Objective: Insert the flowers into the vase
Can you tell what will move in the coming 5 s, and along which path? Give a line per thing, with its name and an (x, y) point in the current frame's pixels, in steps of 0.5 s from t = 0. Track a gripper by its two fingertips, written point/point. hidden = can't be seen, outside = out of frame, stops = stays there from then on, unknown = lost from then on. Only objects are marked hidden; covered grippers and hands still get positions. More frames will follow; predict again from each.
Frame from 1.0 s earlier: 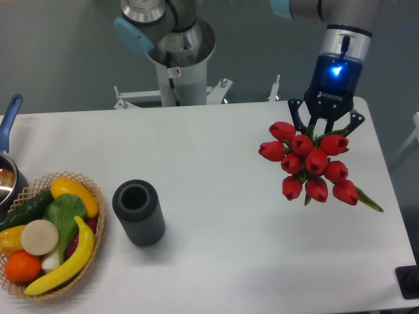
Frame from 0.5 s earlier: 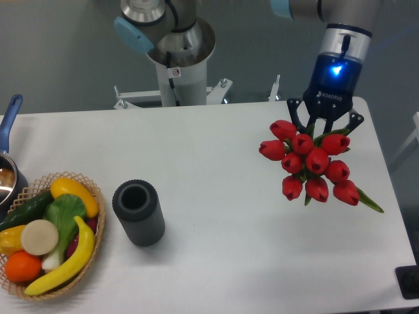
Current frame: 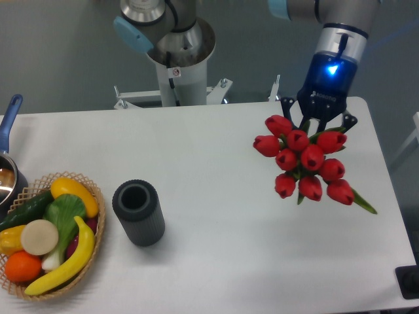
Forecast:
red tulip bouquet: (306, 160) (241, 160) (170, 157) (132, 150) (102, 145) (99, 147) (105, 157) (113, 171) (117, 184) (119, 190) (119, 190)
gripper: (309, 161)/(294, 156) (252, 172)/(238, 165) (180, 187)/(169, 176) (136, 182)/(128, 170) (117, 177)/(110, 164) (111, 176)/(104, 163) (116, 184)/(108, 171) (122, 192)/(114, 179) (125, 198)/(117, 185) (127, 202)/(119, 188) (129, 203)/(121, 189)

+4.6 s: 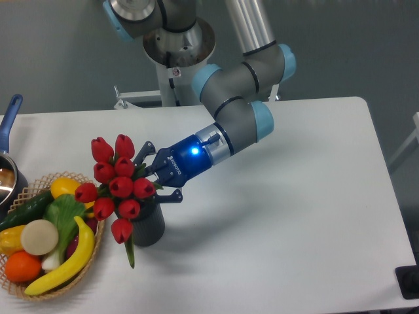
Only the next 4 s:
red tulip bouquet: (119, 191) (119, 190) (118, 189) (126, 195) stops
gripper: (128, 202)/(120, 189) (129, 203)/(121, 189) (132, 206)/(124, 191) (138, 207)/(126, 187) (155, 209)/(133, 175) (187, 192)/(160, 162) (242, 179)/(210, 157) (306, 137)/(268, 126) (327, 96)/(291, 86)

